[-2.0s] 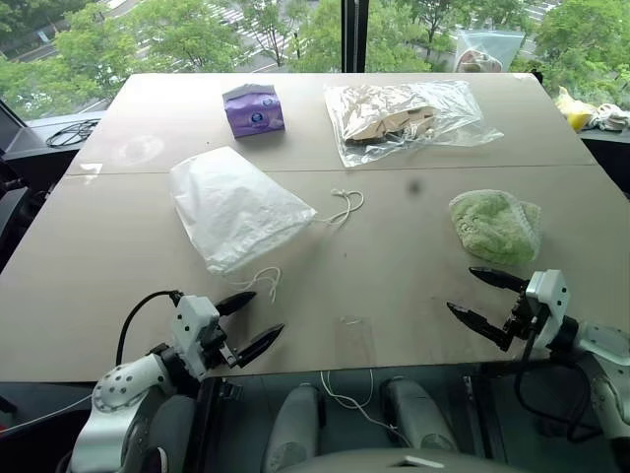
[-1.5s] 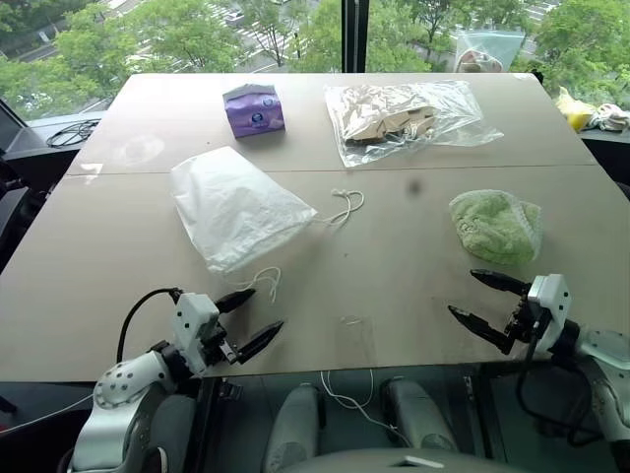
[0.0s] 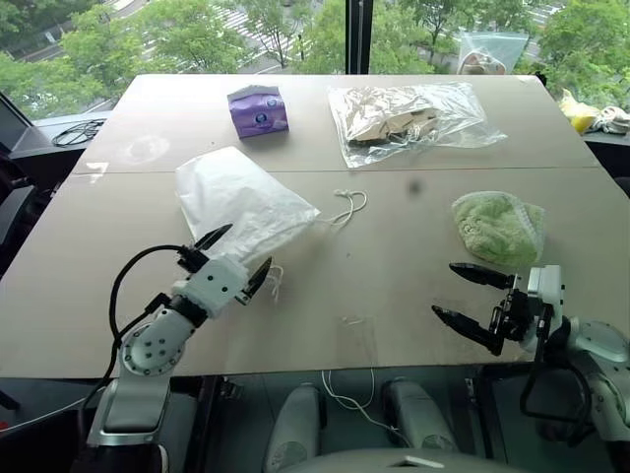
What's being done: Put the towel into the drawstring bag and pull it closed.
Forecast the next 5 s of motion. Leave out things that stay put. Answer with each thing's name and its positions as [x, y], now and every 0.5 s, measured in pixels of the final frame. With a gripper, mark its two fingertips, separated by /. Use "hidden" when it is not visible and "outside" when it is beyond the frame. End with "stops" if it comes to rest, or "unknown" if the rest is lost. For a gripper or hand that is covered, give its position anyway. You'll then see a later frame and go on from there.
white drawstring bag: [234, 207] [234, 207] [238, 202] [248, 190] [257, 182] [262, 180] [267, 182] [272, 181] [279, 180] [290, 177] [318, 179]
green towel: [495, 226] [495, 226] [495, 226] [495, 226] [495, 226] [499, 226] [505, 226] [486, 224] [462, 221] [416, 195] [363, 250]
left gripper: [233, 224]/[272, 256] [227, 218]/[270, 247] [220, 219]/[263, 247] [226, 201]/[255, 221] [237, 180]/[249, 185] [252, 176]/[260, 178] [263, 180]/[270, 182] [271, 178]/[277, 180] [283, 176]/[287, 179] [300, 178]/[304, 181] [325, 170]/[328, 174]
right gripper: [431, 305]/[449, 264] [430, 305]/[449, 264] [429, 305]/[448, 263] [449, 269]/[478, 235] [475, 226]/[517, 204] [491, 227]/[530, 209] [504, 236]/[537, 221] [484, 230]/[504, 221] [457, 225]/[470, 220] [415, 201]/[422, 199] [366, 256]/[373, 253]

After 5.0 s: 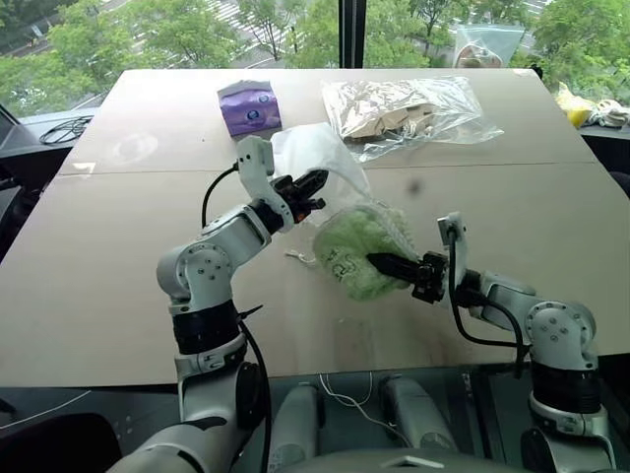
white drawstring bag: [318, 179] [306, 164] [314, 168] [303, 130] [282, 133] [295, 128] [298, 123] [330, 128] [355, 154] [358, 161] [339, 121]
green towel: [363, 250] [367, 216] [347, 231] [372, 197] [323, 214] [359, 181] [362, 164] [370, 161] [375, 182] [377, 187] [368, 157]
left gripper: [325, 170]/[328, 174] [340, 183]/[343, 187] [344, 176]/[347, 180] [351, 181]/[353, 185] [363, 169]/[365, 172] [365, 174]/[367, 178] [382, 183]/[383, 188] [385, 195]/[386, 199] [368, 173]/[369, 177] [366, 159]/[367, 163] [379, 161]/[380, 165]
right gripper: [366, 256]/[373, 253] [369, 221]/[376, 218] [341, 236]/[347, 233] [372, 201]/[379, 197] [317, 223]/[323, 218] [352, 184]/[359, 179] [364, 176]/[371, 171] [380, 163]/[387, 159] [374, 186]/[381, 183] [377, 195]/[383, 191] [373, 170]/[379, 165]

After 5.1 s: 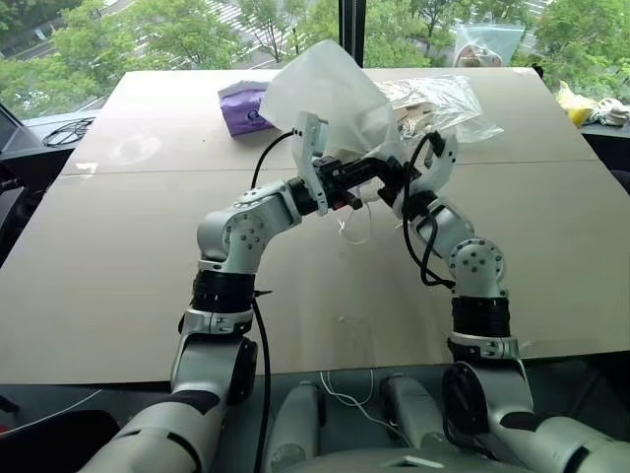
white drawstring bag: [335, 110] [347, 162] [359, 172] [358, 171] [359, 169] [355, 168] [348, 178] [349, 178] [350, 178] [345, 174] [355, 143]
green towel: [365, 150] [362, 178] [377, 182] [374, 183] [375, 181] [367, 182] [358, 198] [359, 198] [359, 198] [353, 192] [355, 155]
left gripper: [382, 162]/[383, 166] [385, 162]/[386, 166] [378, 147]/[379, 151] [375, 146]/[376, 150] [374, 143]/[375, 147] [352, 144]/[355, 149] [307, 183]/[318, 191] [338, 224]/[346, 237] [344, 223]/[351, 233] [303, 210]/[307, 214] [196, 135]/[203, 137]
right gripper: [371, 164]/[378, 159] [365, 181]/[372, 175] [382, 196]/[407, 191] [423, 210]/[447, 202] [451, 192]/[457, 188] [478, 164]/[484, 162] [479, 143]/[485, 142] [478, 142]/[484, 140] [479, 144]/[485, 142] [485, 139]/[491, 137] [525, 118]/[531, 116]

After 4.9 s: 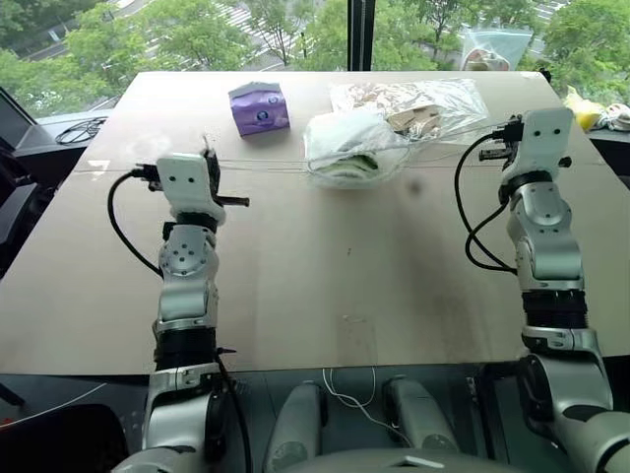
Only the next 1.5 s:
white drawstring bag: [355, 148] [355, 125] [361, 143] [388, 207]
green towel: [354, 161] [356, 132] [361, 151] [392, 217]
left gripper: [207, 148]/[214, 150] [155, 86]/[161, 87] [135, 103]/[141, 105] [116, 129]/[123, 130]
right gripper: [518, 120]/[524, 118] [555, 109]/[561, 108] [615, 145]/[621, 145] [622, 164]/[628, 165]

